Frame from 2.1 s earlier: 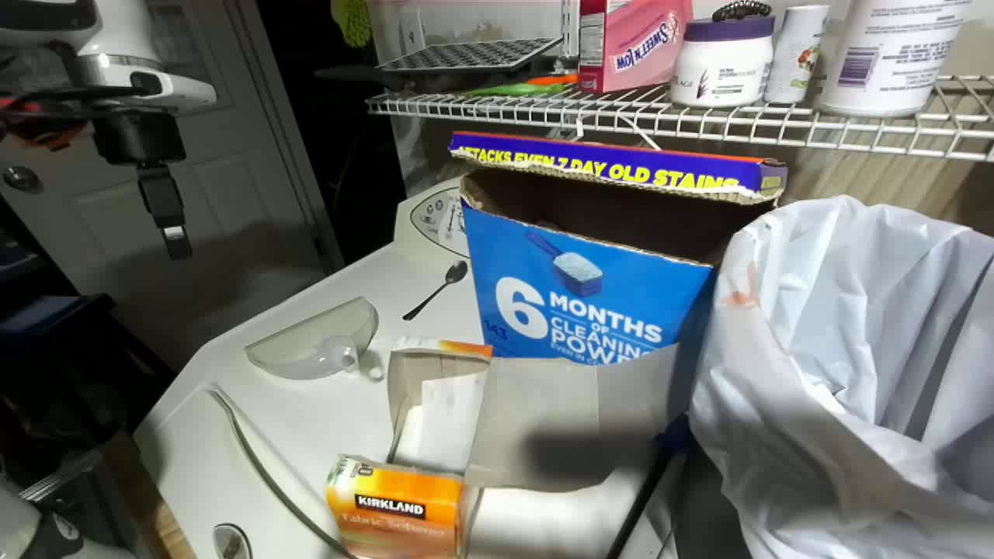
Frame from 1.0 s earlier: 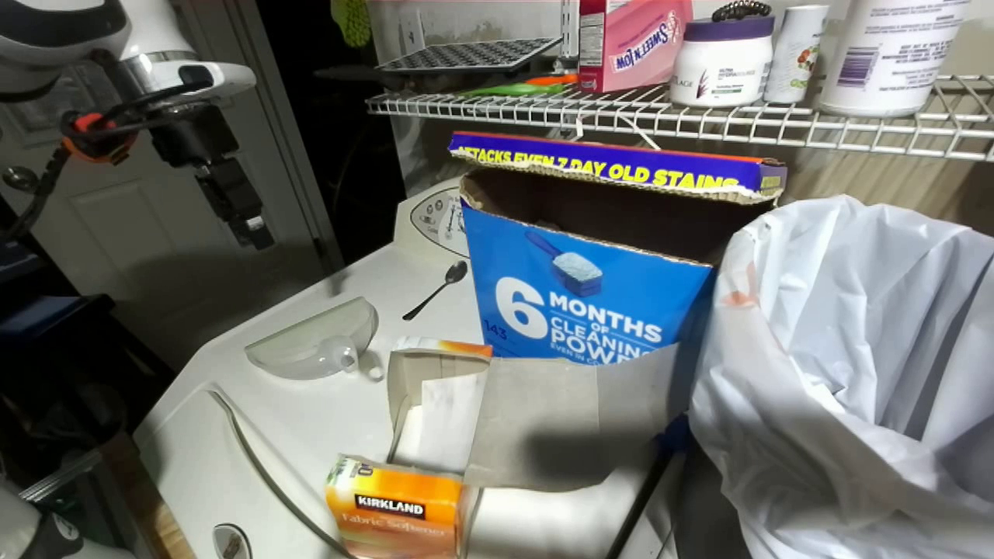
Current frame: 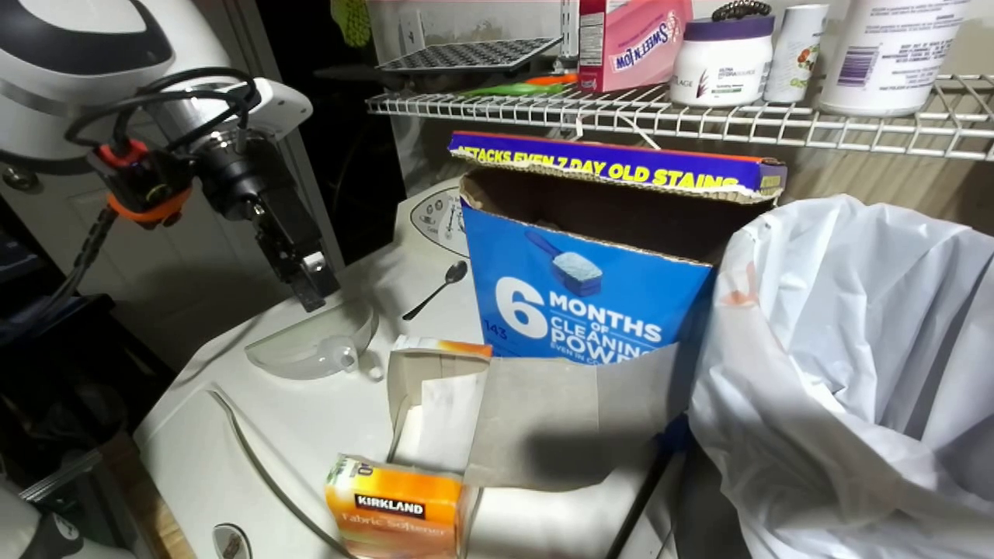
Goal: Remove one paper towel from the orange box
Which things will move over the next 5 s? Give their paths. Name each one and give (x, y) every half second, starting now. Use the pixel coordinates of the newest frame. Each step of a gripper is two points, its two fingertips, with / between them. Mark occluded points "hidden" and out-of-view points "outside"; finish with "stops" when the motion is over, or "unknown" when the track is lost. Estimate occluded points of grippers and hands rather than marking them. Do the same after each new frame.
gripper: (331, 292)/(319, 306) (353, 305)/(330, 321) (395, 351)/(353, 361) (409, 396)/(356, 399) (429, 419)/(370, 420) (456, 415)/(398, 415) (466, 423)/(410, 419) (471, 434)/(422, 430) (469, 433)/(448, 433) (463, 430)/(463, 430) (464, 409)/(463, 409)

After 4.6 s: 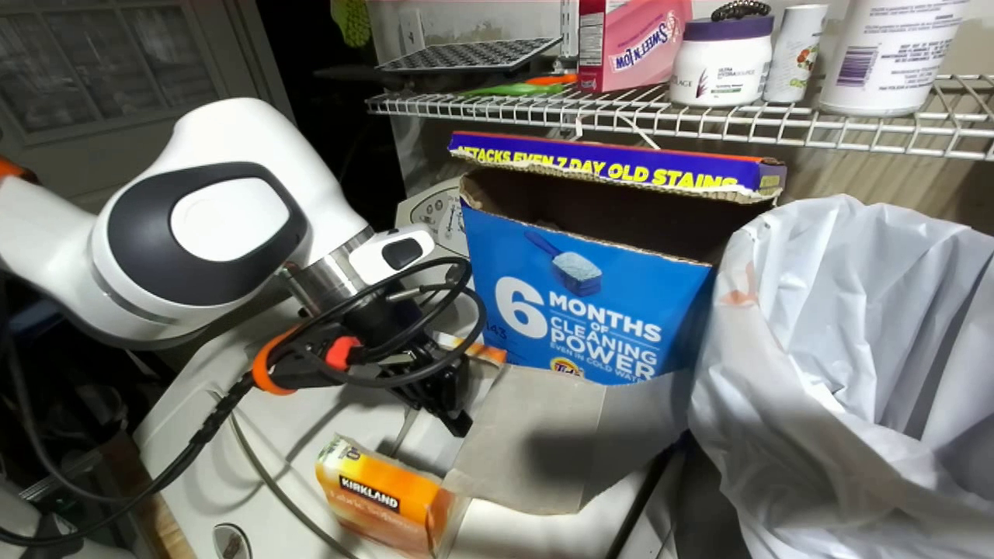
white paper towel: (438, 435) (438, 435) (438, 435) (437, 434) (433, 429) (435, 430) (437, 429) (437, 424) (435, 406) (418, 379) (414, 388)
orange Kirkland box: (453, 446) (453, 446) (453, 446) (453, 445) (449, 443) (452, 446) (455, 446) (455, 445) (456, 443) (450, 412) (449, 429)
gripper: (463, 429)/(463, 429) (463, 400)/(462, 400) (457, 388)/(439, 390) (466, 395)/(420, 399) (473, 403)/(420, 405) (481, 426)/(437, 425) (484, 426)/(467, 426) (480, 416)/(477, 417) (481, 384)/(478, 385) (472, 352)/(469, 353) (466, 361)/(463, 362)

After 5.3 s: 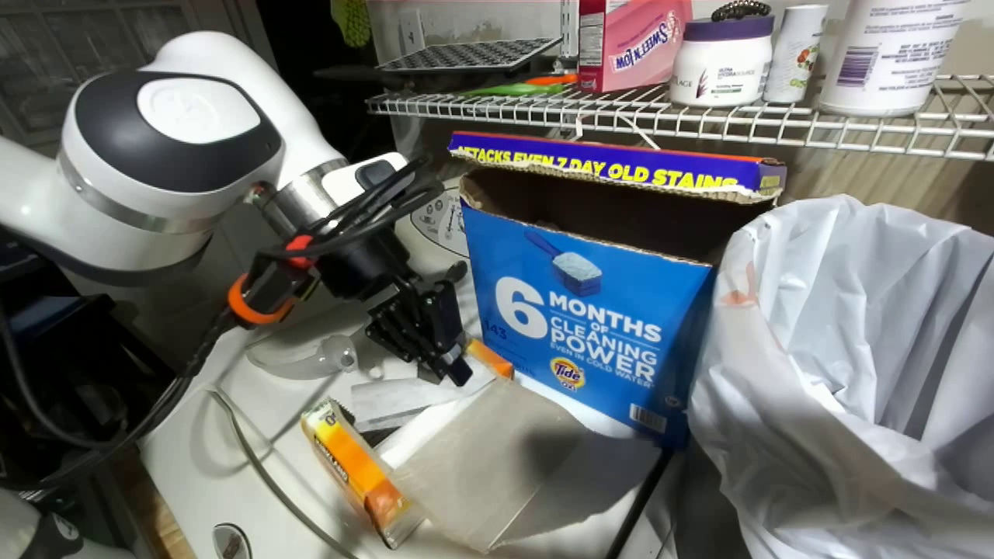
white paper towel: (413, 398) (410, 406) (409, 407) (404, 399) (400, 391) (390, 343) (379, 290) (374, 248) (394, 251) (415, 255) (421, 267)
gripper: (466, 377)/(457, 380) (458, 386)/(456, 386) (459, 385)/(452, 387) (453, 384)/(453, 384) (441, 379)/(440, 379) (430, 346)/(429, 346) (410, 276)/(410, 276) (398, 228)/(398, 228) (417, 229)/(413, 231) (442, 237)/(413, 247) (447, 241)/(398, 250)

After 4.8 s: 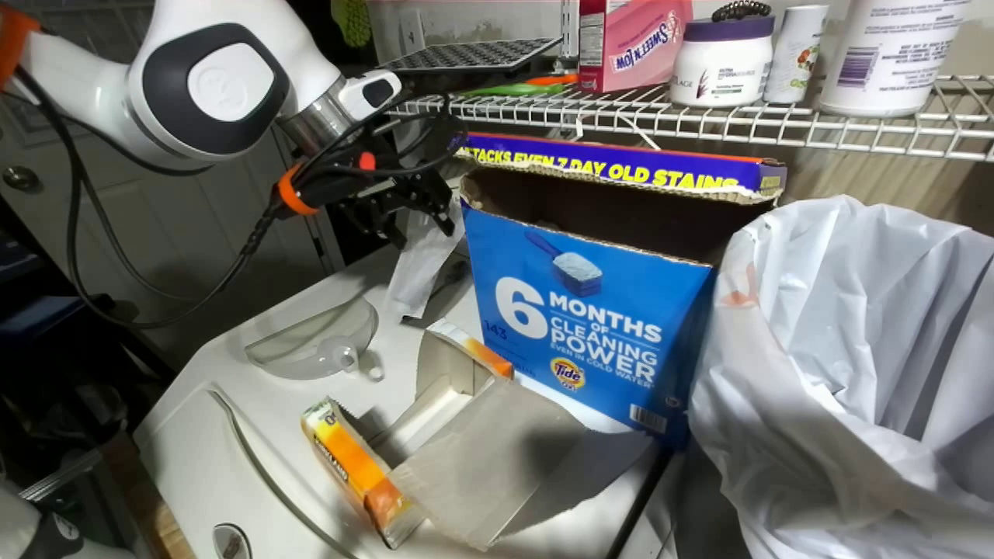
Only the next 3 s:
white paper towel: (421, 259) (422, 278) (424, 299) (433, 325) (439, 345) stops
gripper: (448, 233)/(405, 246) (442, 247)/(393, 251) (437, 238)/(387, 240) (439, 227)/(390, 231) (427, 226)/(383, 232) (414, 215)/(376, 221) (401, 205)/(368, 211)

